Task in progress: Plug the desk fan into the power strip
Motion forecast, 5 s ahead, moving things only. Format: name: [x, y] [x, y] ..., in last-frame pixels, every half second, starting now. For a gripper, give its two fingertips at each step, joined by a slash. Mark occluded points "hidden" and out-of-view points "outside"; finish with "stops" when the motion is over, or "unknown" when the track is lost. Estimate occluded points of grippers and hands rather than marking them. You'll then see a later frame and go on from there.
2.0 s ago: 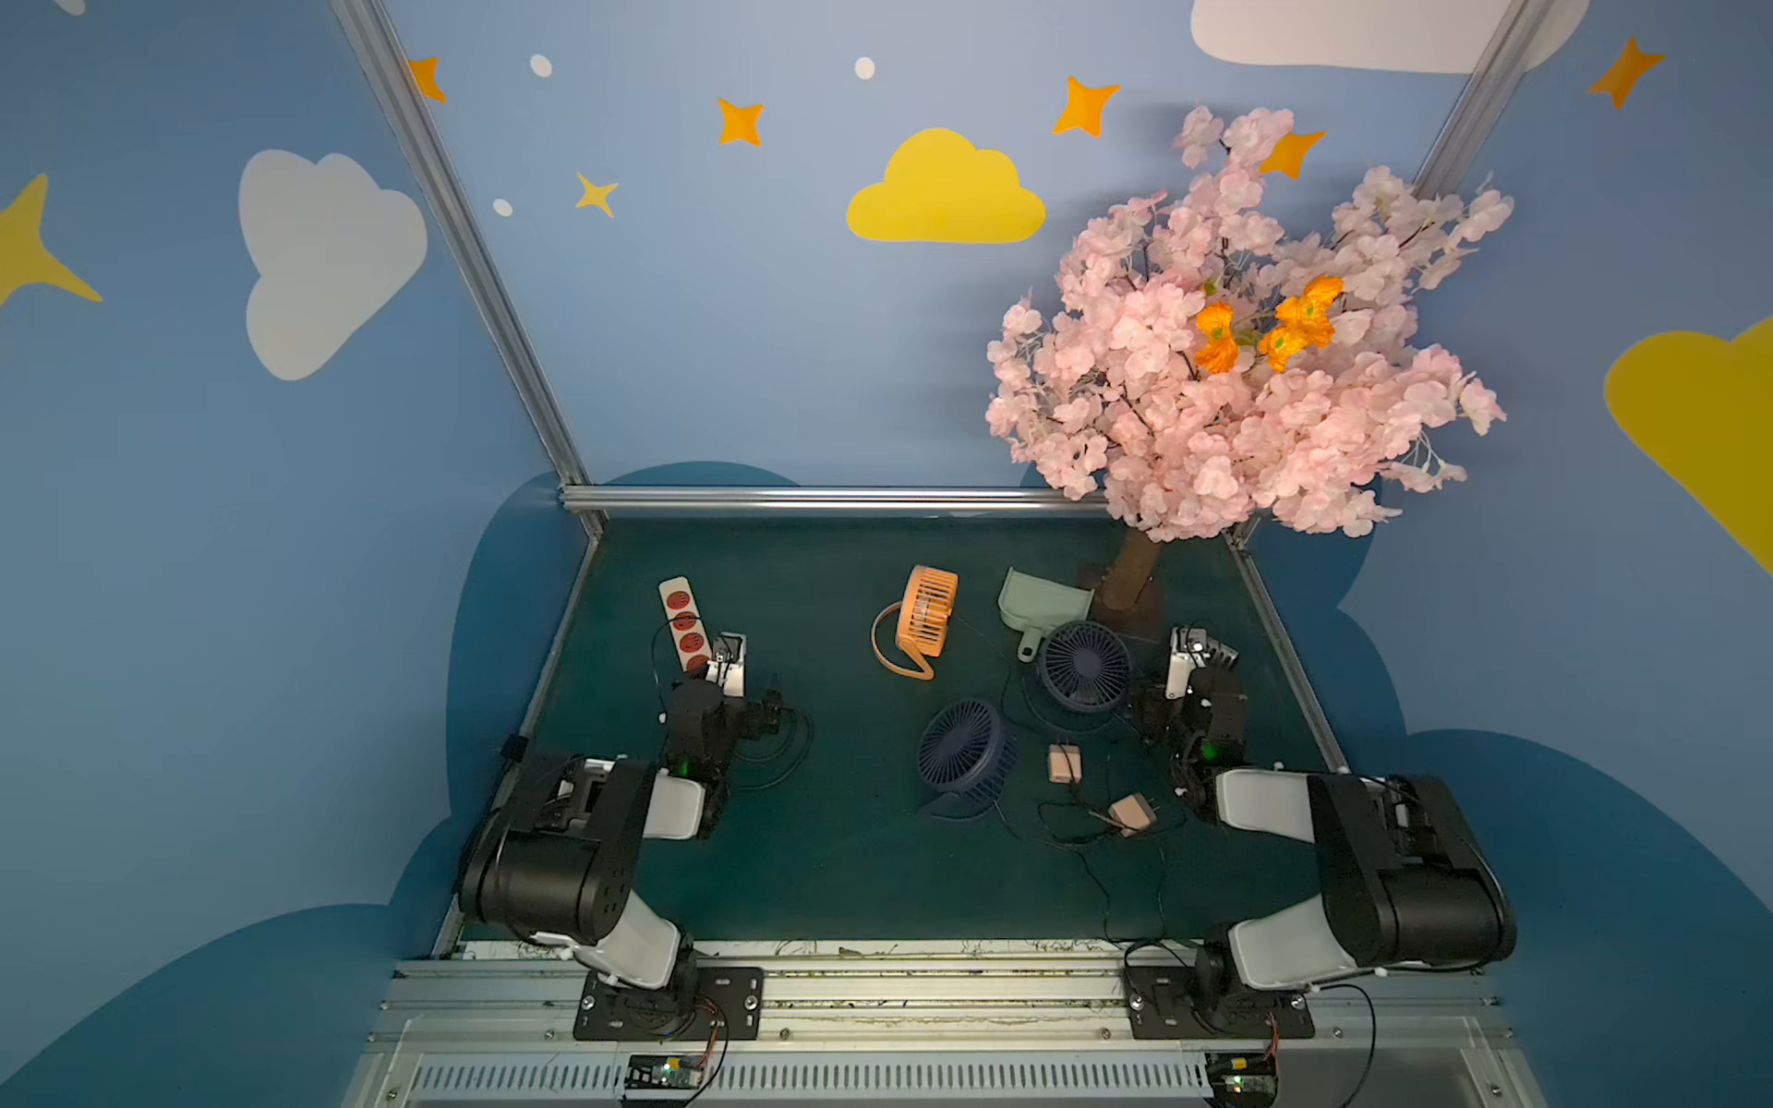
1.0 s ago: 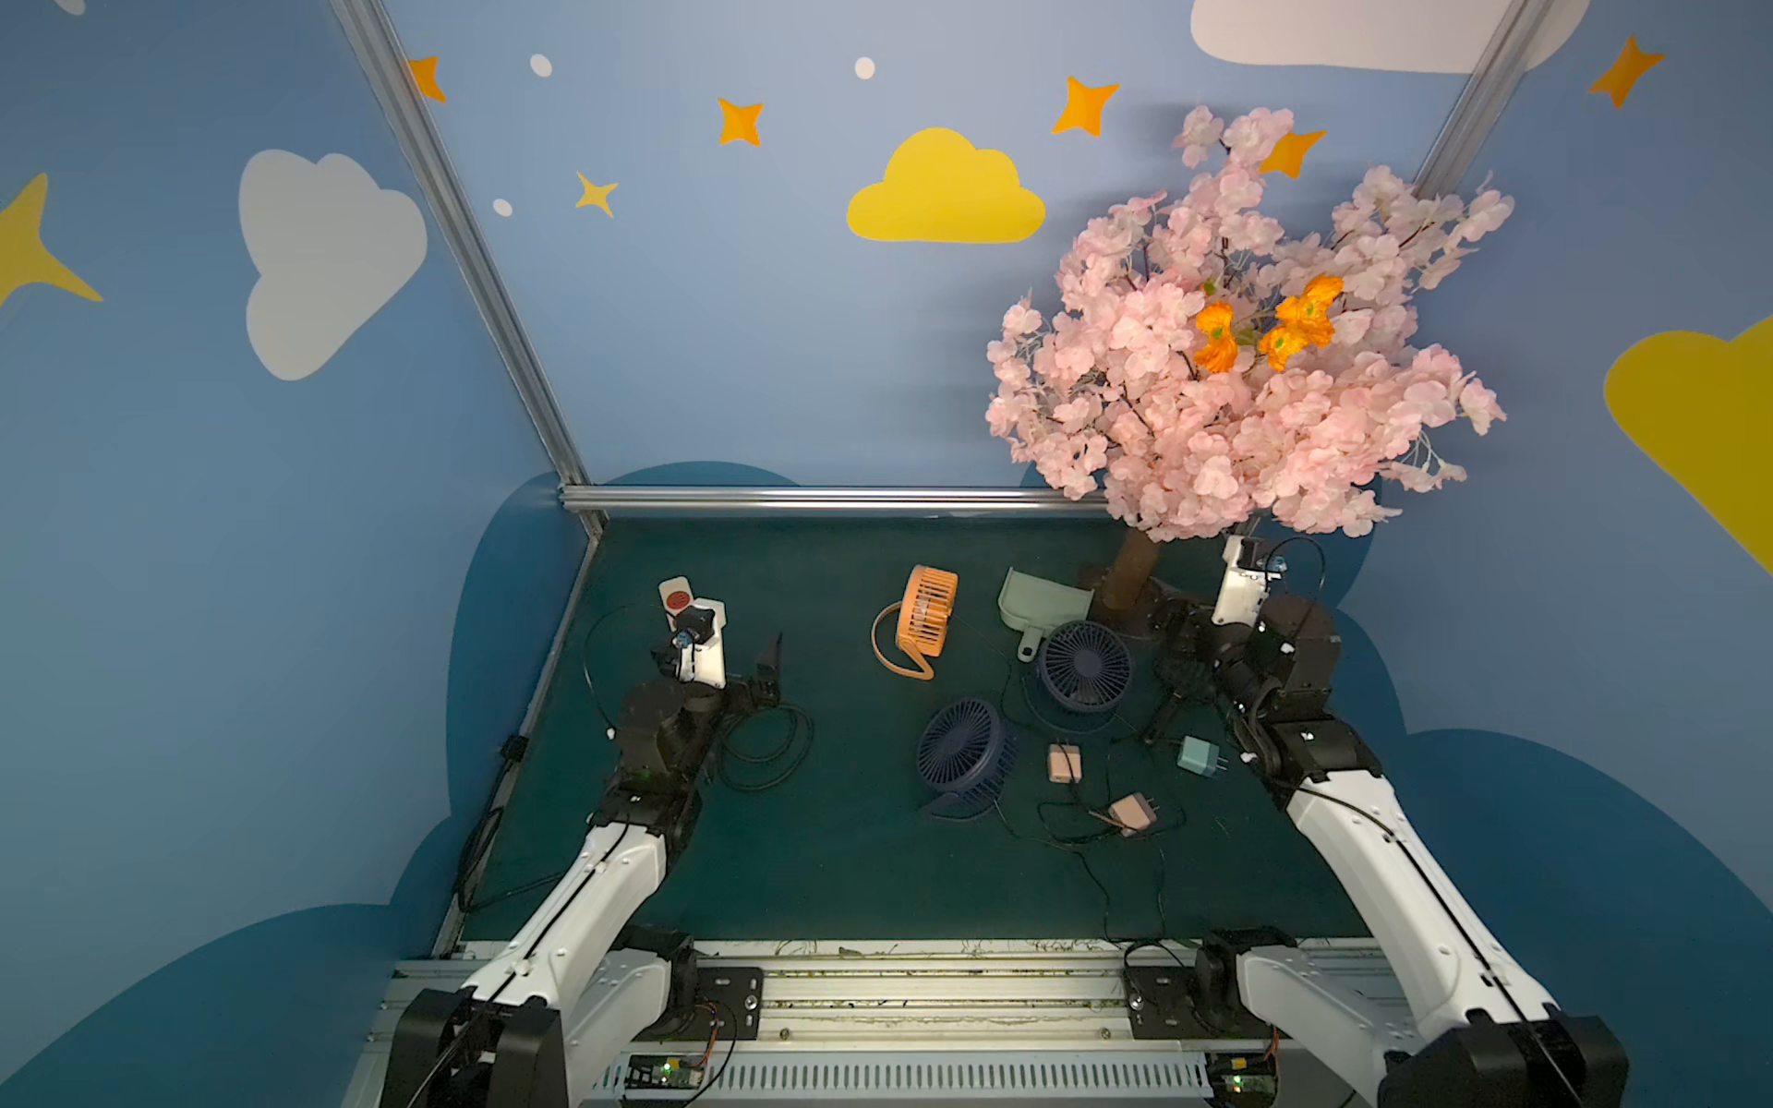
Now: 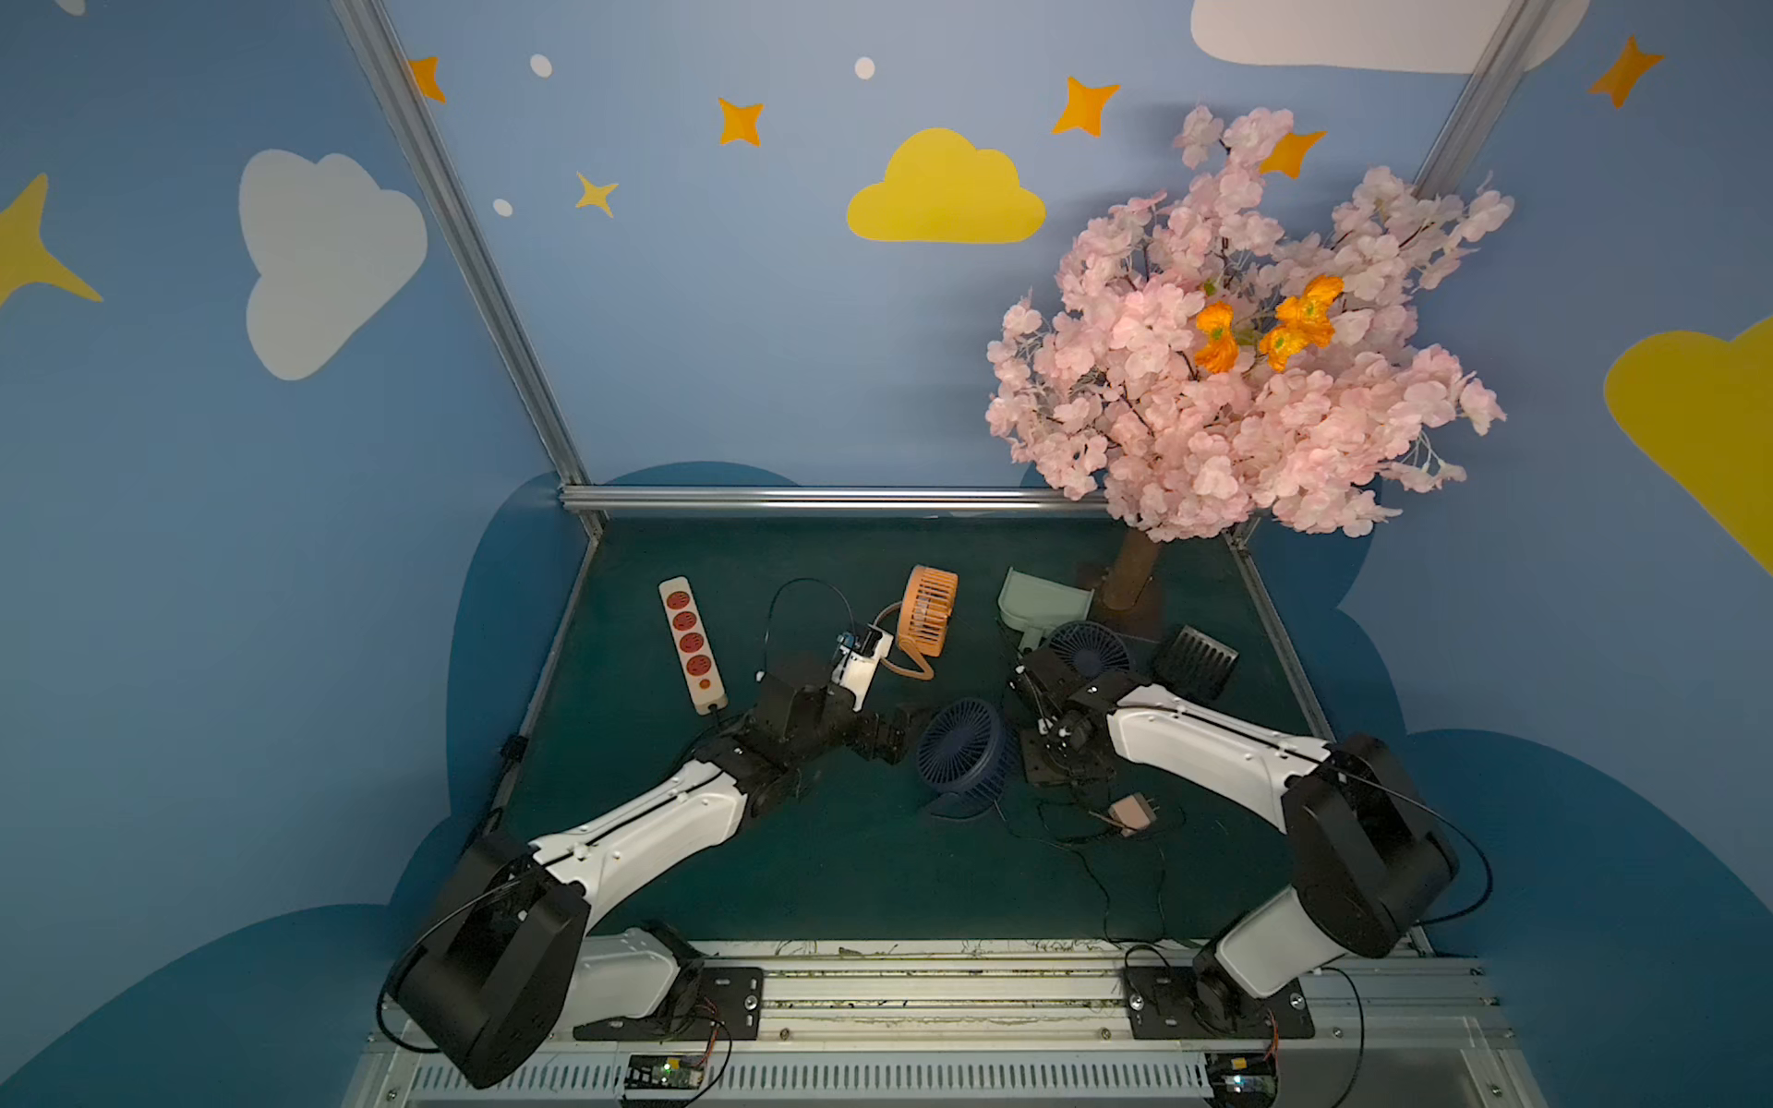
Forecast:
pink plug adapter: [1064, 762] [1063, 762] [1060, 762] [1054, 747] [1031, 670] [1012, 645] [999, 665] [997, 679] [994, 687] [947, 676] [880, 637]
teal plug adapter: hidden hidden hidden hidden [1194, 756] [1191, 756] [1185, 756] [1183, 756] [1183, 756] [1183, 756] [1083, 754]
left gripper: [925, 712]/[900, 756] [922, 706]/[895, 753] [923, 707]/[895, 754] [935, 700]/[907, 745] [986, 657]/[970, 692] [1004, 645]/[996, 672] [1000, 652]/[991, 678] [1000, 656]/[989, 684] [1003, 670]/[992, 695] [953, 656]/[936, 684] [886, 612]/[869, 639]
right gripper: [1039, 776]/[1083, 778] [1045, 768]/[1082, 773] [1038, 770]/[1077, 772] [1034, 751]/[1069, 757] [1024, 668]/[1040, 689] [1006, 643]/[1016, 670] [992, 665]/[1005, 689] [992, 676]/[1008, 704] [1000, 679]/[1014, 715] [1014, 659]/[1031, 695] [979, 675]/[1002, 710]

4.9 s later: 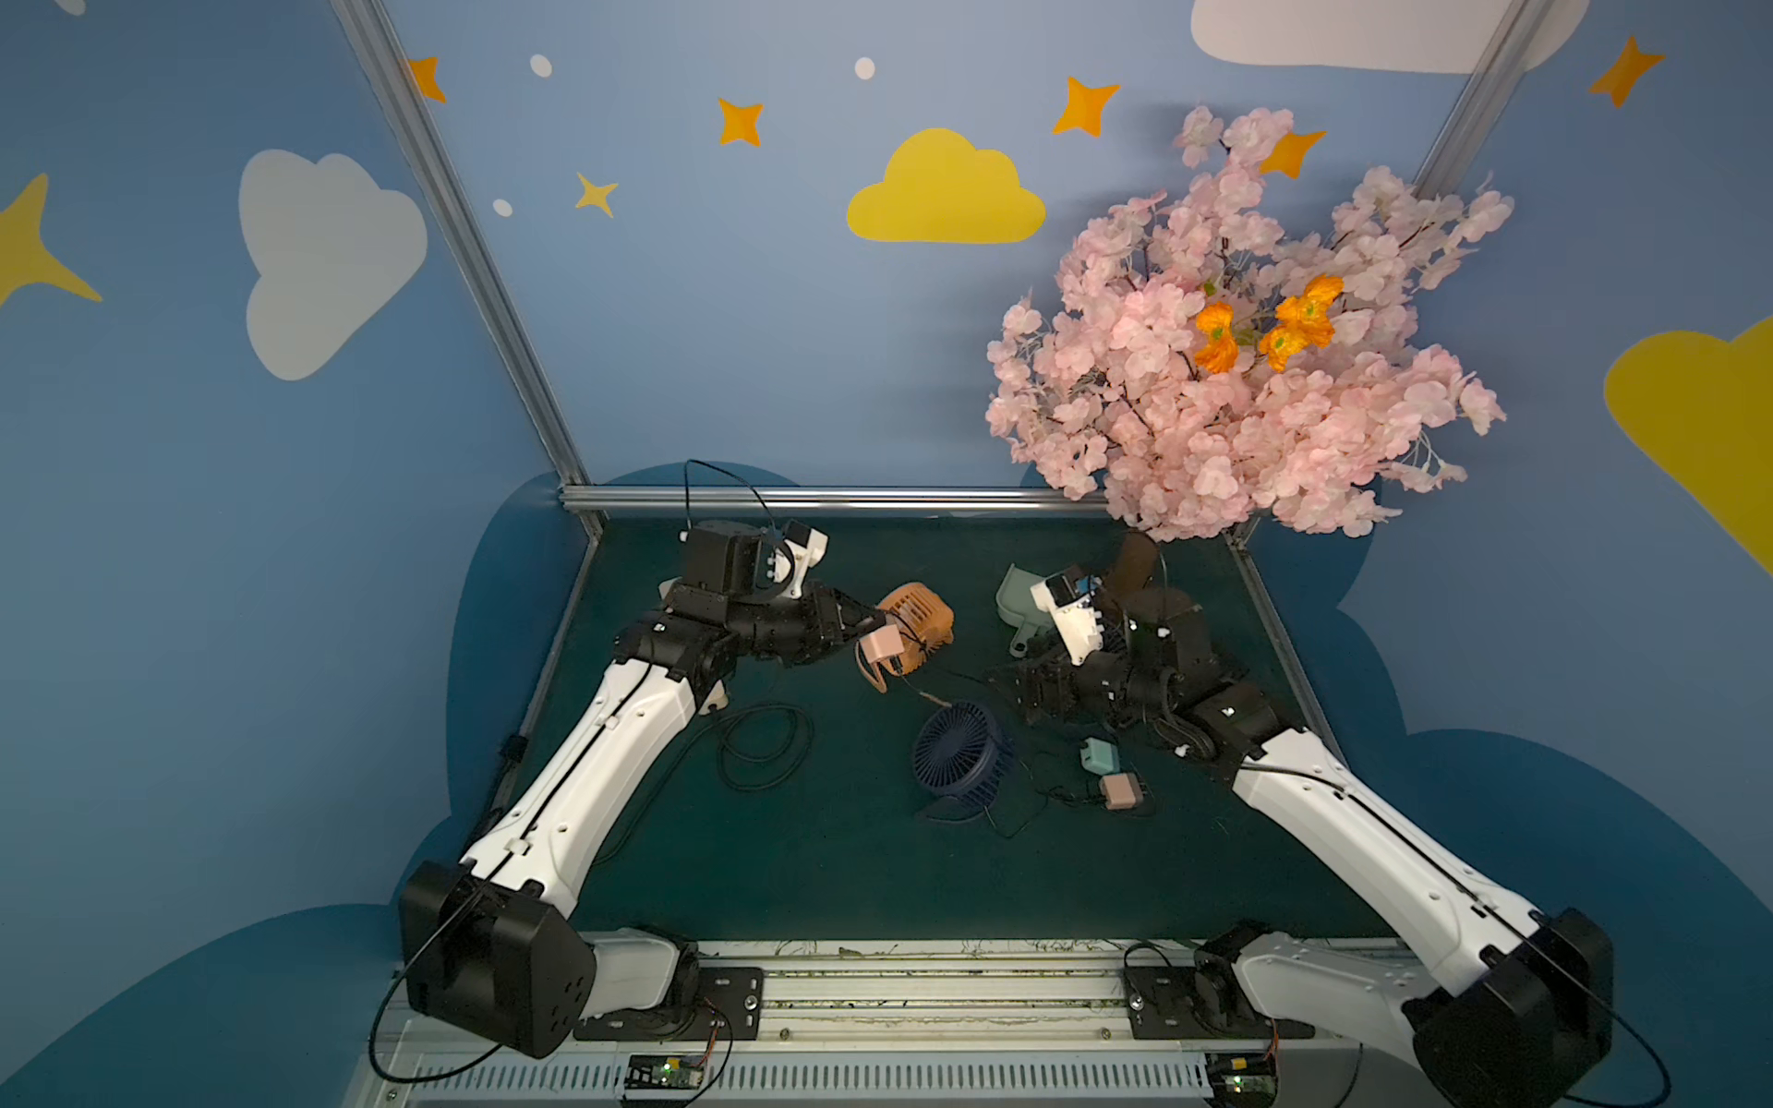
white power strip with red sockets: [690, 645] [690, 645] [690, 645] [690, 645] [690, 645] [690, 645] [690, 645] [702, 647] [751, 654] [785, 671] [795, 683]
orange desk fan: [906, 632] [884, 670] stops
pink plug adapter: [881, 643] [878, 612] [870, 629] [908, 615] [970, 574] [1078, 444] [989, 423] [891, 516] [898, 549] [875, 592] hidden
pink plug adapter: [1119, 789] [1119, 789] hidden hidden hidden [1111, 777] [1077, 773] stops
teal plug adapter: [1100, 756] [1017, 745] hidden hidden [1008, 737] stops
left gripper: [886, 618]/[870, 645] [884, 587]/[867, 615] [881, 601]/[862, 632] [875, 592]/[846, 624] [857, 585]/[824, 618] [791, 592]/[771, 625] [727, 614]/[713, 648] [729, 623]/[704, 658] [774, 633]/[763, 663] [801, 650]/[797, 678] [799, 688]/[793, 714]
right gripper: [992, 676]/[1017, 712] [925, 670]/[942, 701] [884, 615]/[867, 645] [918, 606]/[899, 628] [976, 570]/[956, 587] [1088, 444]/[1062, 463] [1002, 424]/[977, 442] [901, 507]/[886, 533] [907, 537]/[896, 564] [882, 580]/[870, 603] [836, 634]/[821, 650]

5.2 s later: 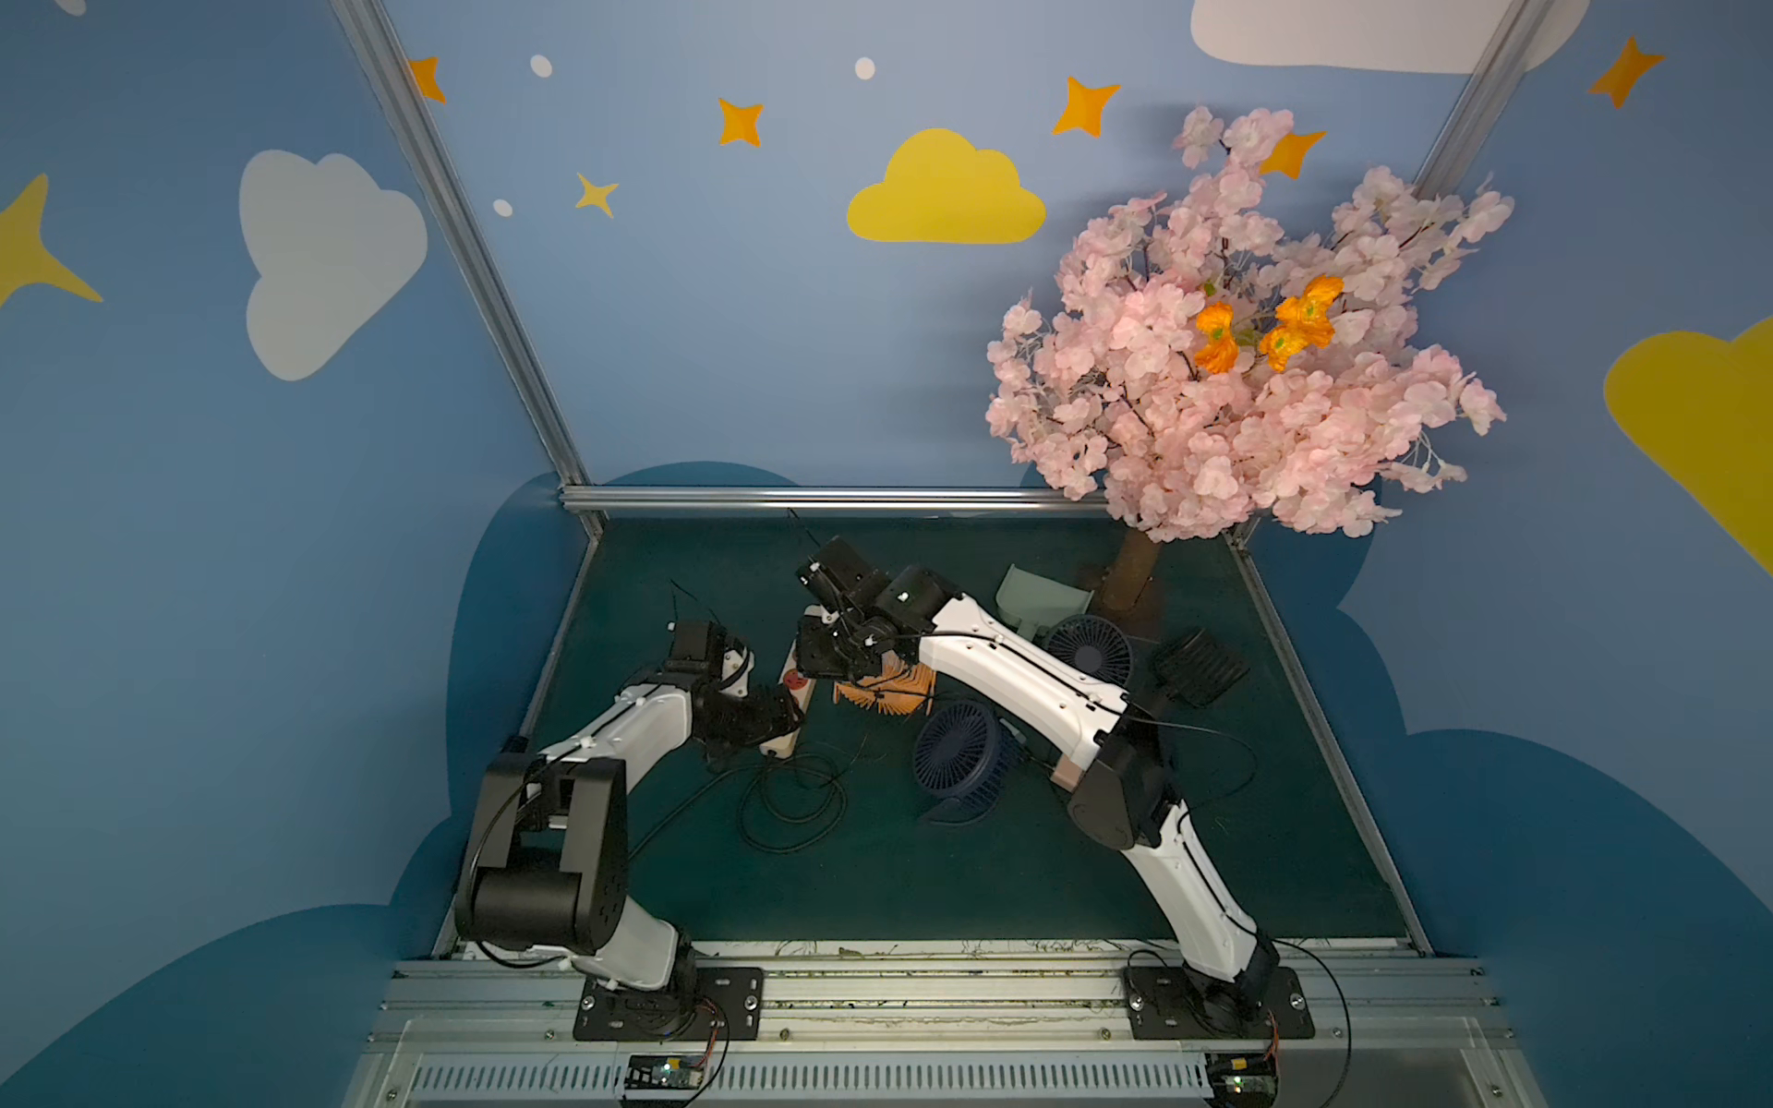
white power strip with red sockets: [795, 684] [817, 670] [853, 676] [864, 679] [889, 688] stops
orange desk fan: [886, 670] [947, 654] [975, 648] stops
pink plug adapter: hidden [884, 668] [914, 701] [899, 689] [908, 698] stops
left gripper: [795, 706]/[787, 731] [837, 715]/[831, 740] [870, 731]/[853, 756] [868, 700]/[851, 723] [887, 715]/[870, 735] [894, 722]/[878, 741] stops
right gripper: [817, 656]/[801, 670] [895, 659]/[870, 662] [925, 687]/[903, 695] [911, 678]/[886, 685] [922, 687]/[897, 692] stops

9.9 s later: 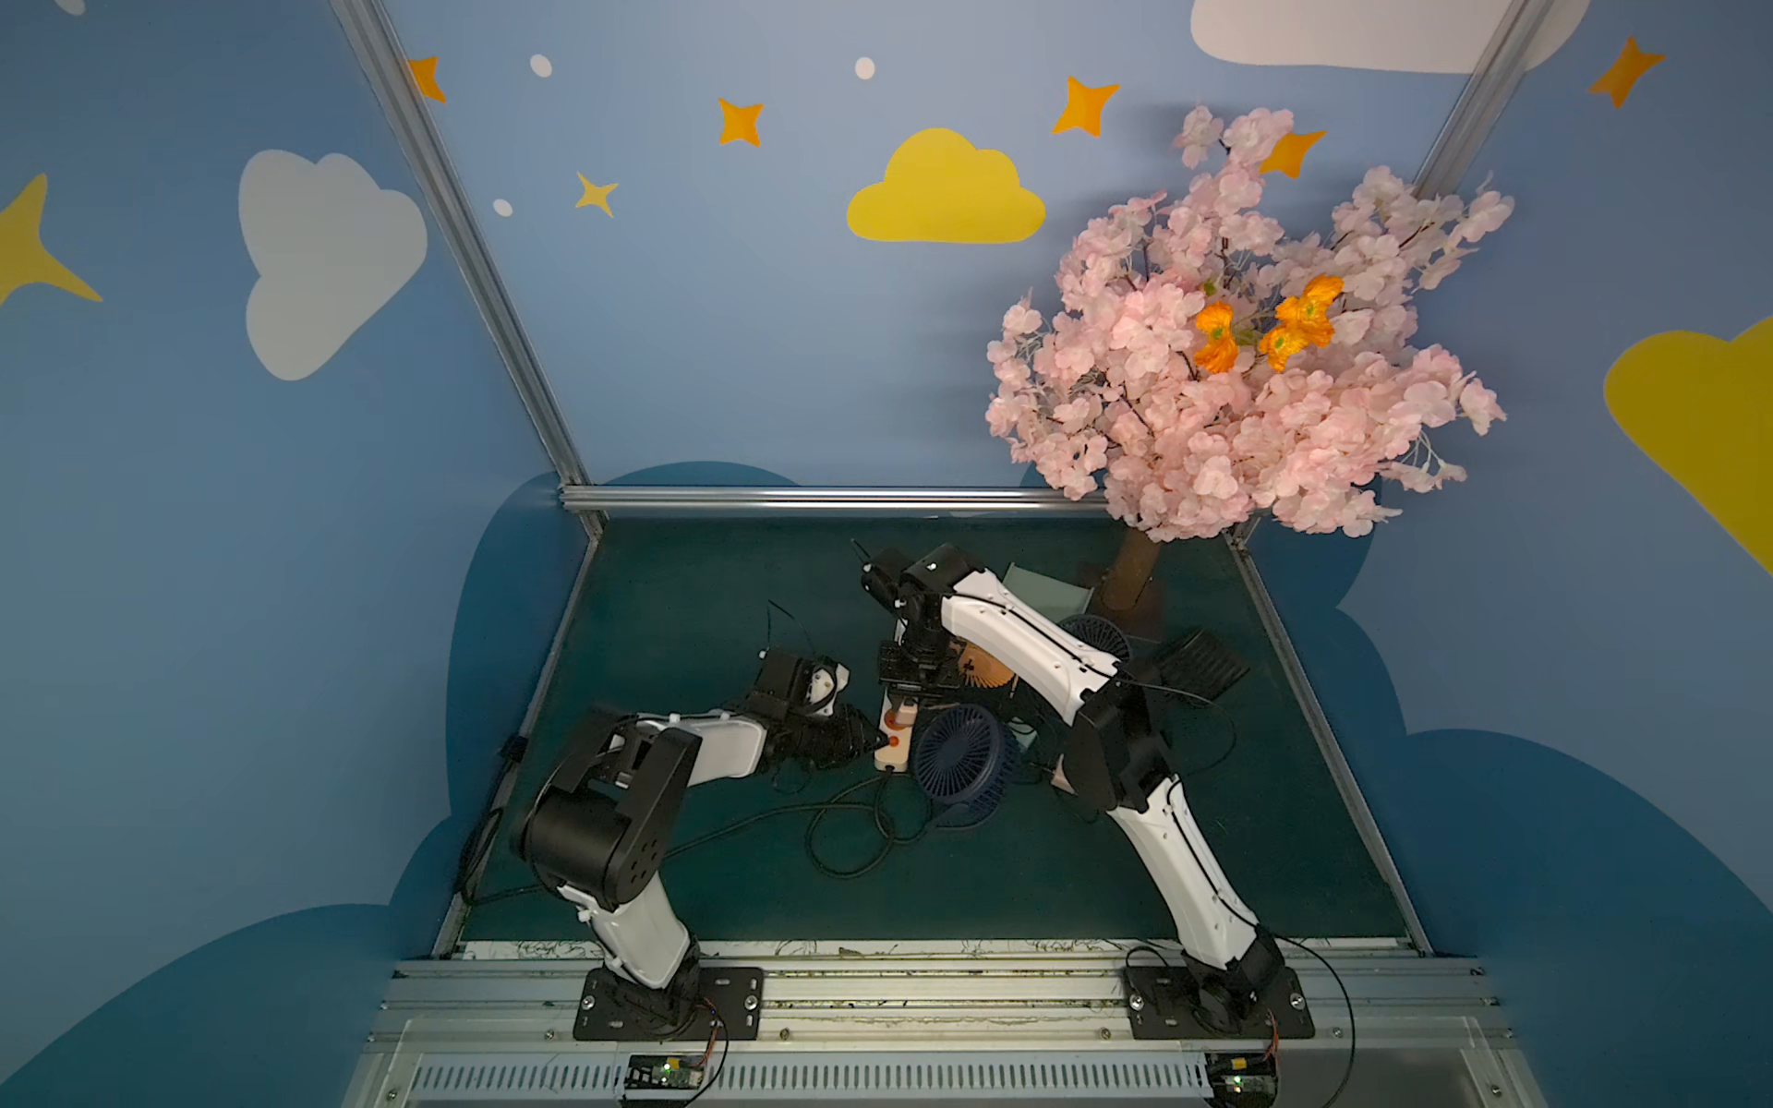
left gripper: [889, 734]/[876, 748] [889, 734]/[876, 748] [889, 734]/[876, 748] [889, 734]/[876, 748] [888, 735]/[873, 751] [882, 740]/[866, 761] [889, 742]/[876, 759] [889, 740]/[873, 759] [884, 720]/[867, 745] [893, 737]/[873, 767] [903, 753]/[878, 789]
right gripper: [917, 701]/[889, 701] [917, 701]/[889, 701] [914, 704]/[886, 704] [914, 704]/[886, 704] [914, 706]/[886, 706] [911, 706]/[884, 706] [911, 706]/[884, 704] [911, 701]/[881, 698] [992, 640]/[950, 632] [1033, 694]/[999, 683] [1075, 748]/[1047, 734]

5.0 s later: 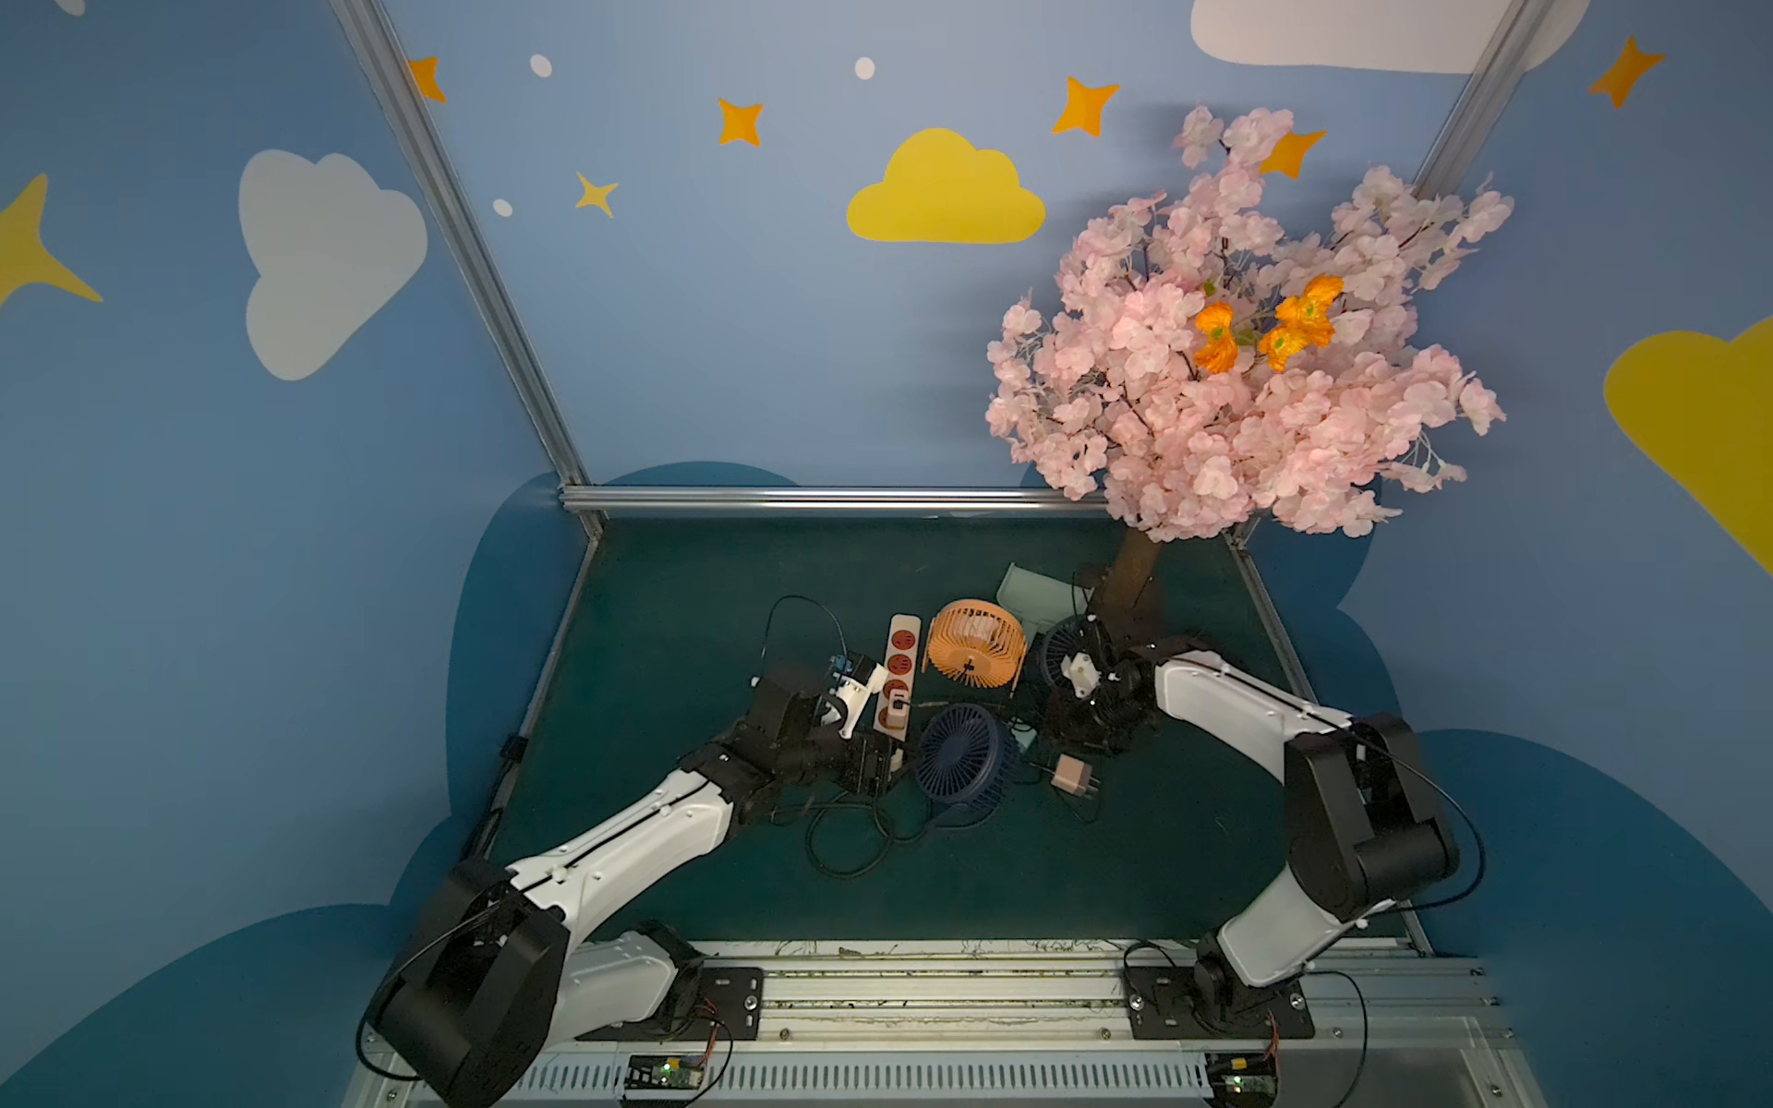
pink plug adapter: [1072, 773] [1053, 817] [1047, 825] [1050, 825] [1050, 759] [1028, 742] [1013, 746] [998, 750] [983, 754] stops
left gripper: [903, 753]/[878, 789] [903, 751]/[878, 789] [903, 751]/[878, 789] [903, 753]/[878, 792] [1006, 709]/[981, 751] [1028, 709]/[1008, 742] [1020, 703]/[1001, 731] [1012, 697]/[994, 721] [1005, 692]/[989, 712] [996, 686]/[983, 712] [986, 676]/[975, 712]
right gripper: [1075, 748]/[1047, 734] [1069, 798]/[1033, 789] [1067, 825]/[1031, 823] [1069, 820]/[1033, 823] [1050, 742]/[1050, 778] [1025, 729]/[1031, 765] [1007, 725]/[1019, 756] [989, 721]/[1007, 747] [969, 721]/[992, 741] stops

